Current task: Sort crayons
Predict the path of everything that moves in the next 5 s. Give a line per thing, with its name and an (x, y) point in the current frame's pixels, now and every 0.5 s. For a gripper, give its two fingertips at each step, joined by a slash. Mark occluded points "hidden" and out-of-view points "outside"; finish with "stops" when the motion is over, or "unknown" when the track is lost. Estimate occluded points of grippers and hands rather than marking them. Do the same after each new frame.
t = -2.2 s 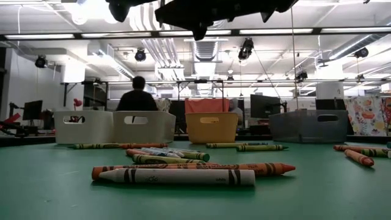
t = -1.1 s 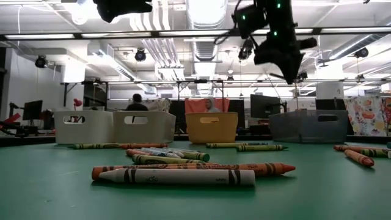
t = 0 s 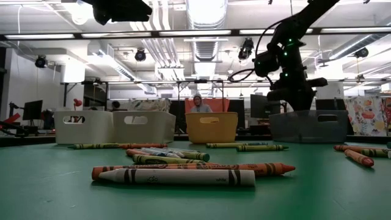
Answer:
robot's left gripper: (147, 18)/(150, 13) (147, 19)/(150, 13) (147, 19)/(149, 14) (147, 19)/(149, 14) (147, 18)/(149, 14) (146, 19)/(148, 15) (145, 21)/(147, 18) (145, 22)/(147, 18) (143, 26)/(145, 24) (133, 30)/(136, 30) (130, 31)/(132, 31)
robot's right gripper: (301, 116)/(305, 114) (283, 86)/(287, 86) (370, 102)/(374, 100) outside outside outside outside outside outside outside outside

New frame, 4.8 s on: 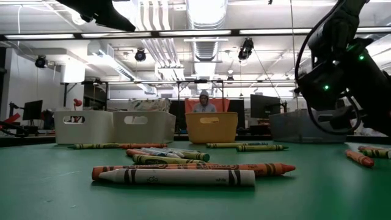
robot's left gripper: (131, 29)/(133, 29) (130, 30)/(132, 30) (130, 30)/(132, 30) (130, 31)/(132, 31) (129, 32)/(131, 32) (129, 32)/(131, 33) (129, 32)/(131, 32) (129, 34)/(132, 33) (134, 30)/(135, 22) (136, 27)/(137, 16) (136, 27)/(137, 16)
robot's right gripper: outside outside outside outside outside outside (358, 112)/(359, 112) (306, 104)/(307, 104) (295, 104)/(295, 104) (316, 120)/(316, 120) (321, 131)/(319, 131)

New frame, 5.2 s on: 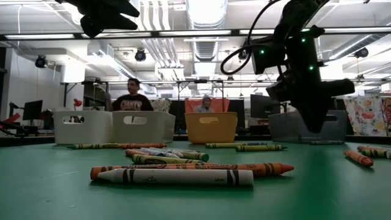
blue crayon: (327, 142) (327, 142) (327, 142) (327, 142) (327, 142) (328, 142) (334, 140) (308, 124) (274, 104) (239, 84) hidden
robot's left gripper: (136, 27)/(137, 16) (136, 26)/(137, 17) (136, 26)/(138, 16) (136, 26)/(138, 16) (136, 26)/(138, 16) (136, 25)/(138, 16) (136, 25)/(138, 16) (136, 25)/(138, 16) (137, 25)/(138, 16) (138, 20)/(139, 11) (131, 10)/(131, 1)
robot's right gripper: (318, 132)/(314, 131) (320, 134)/(314, 132) (329, 142)/(323, 139) (324, 145)/(318, 141) (321, 146)/(316, 144) (321, 147)/(319, 146) (320, 138)/(319, 138) (314, 138)/(313, 138) (301, 138)/(301, 138) (225, 75)/(225, 75) (207, 108)/(207, 108)

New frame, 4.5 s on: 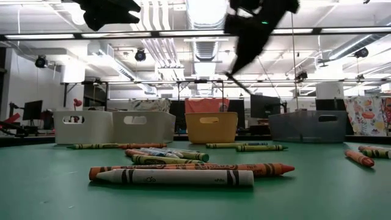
robot's left gripper: (138, 20)/(139, 11) (131, 10)/(131, 1) (128, 9)/outside (127, 14)/(128, 3) (93, 69)/(97, 58) outside outside outside outside outside outside
robot's right gripper: (225, 75)/(225, 75) (207, 108)/(207, 108) (206, 121)/(206, 121) (209, 113)/(210, 111) (205, 61)/(205, 64) (211, 41)/(209, 44) (202, 30)/(200, 34) (202, 30)/(200, 34) (202, 30)/(200, 34) (196, 25)/(195, 30) (196, 25)/(195, 30)

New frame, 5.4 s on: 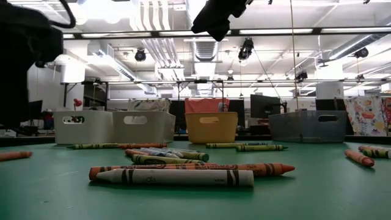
orange crayon: (12, 156) (21, 147) (31, 139) (44, 130) (72, 118) (101, 106) hidden hidden hidden hidden hidden
robot's left gripper: (18, 125)/(27, 120) (32, 158)/(41, 154) (28, 168)/(31, 168) (56, 107)/(56, 107) (105, 70)/(105, 70) (106, 99)/(106, 99) (105, 117)/(105, 117) (106, 121)/(106, 122) (105, 117)/(106, 118) (126, 84)/(128, 83) (143, 43)/(143, 41)
robot's right gripper: (197, 25)/(195, 30) (197, 26)/(195, 30) (197, 25)/(195, 29) (210, 35)/(207, 39) (227, 54)/(224, 57) (217, 74)/(216, 76) (216, 76)/(215, 77) (214, 75)/(213, 76) (214, 75)/(214, 76) (220, 74)/(221, 77) (247, 70)/(247, 73)

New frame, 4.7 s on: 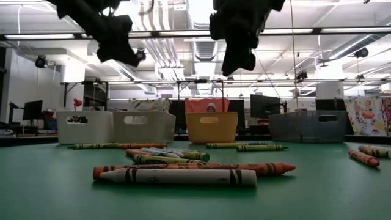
green crayon: (262, 148) (262, 148) (262, 148) (262, 148) (263, 148) (227, 116) (178, 80) (158, 78) (154, 90) (150, 100) hidden
robot's left gripper: (136, 64)/(138, 62) (144, 43)/(144, 41) (145, 44)/(145, 41) (144, 45)/(145, 42) (144, 45)/(145, 42) (143, 43)/(144, 40) (130, 28)/(131, 27) (121, 18)/(122, 16) (120, 23)/(120, 21) (116, 29)/(118, 28) (119, 33)/(120, 32)
robot's right gripper: (226, 71)/(227, 74) (256, 74)/(255, 77) (265, 116)/(261, 117) (272, 151)/(268, 149) (271, 157)/(271, 157) (238, 117)/(238, 117) (170, 73)/(170, 73) (157, 70)/(157, 70) (147, 84)/(148, 84) (153, 100)/(153, 100) (155, 114)/(155, 114)

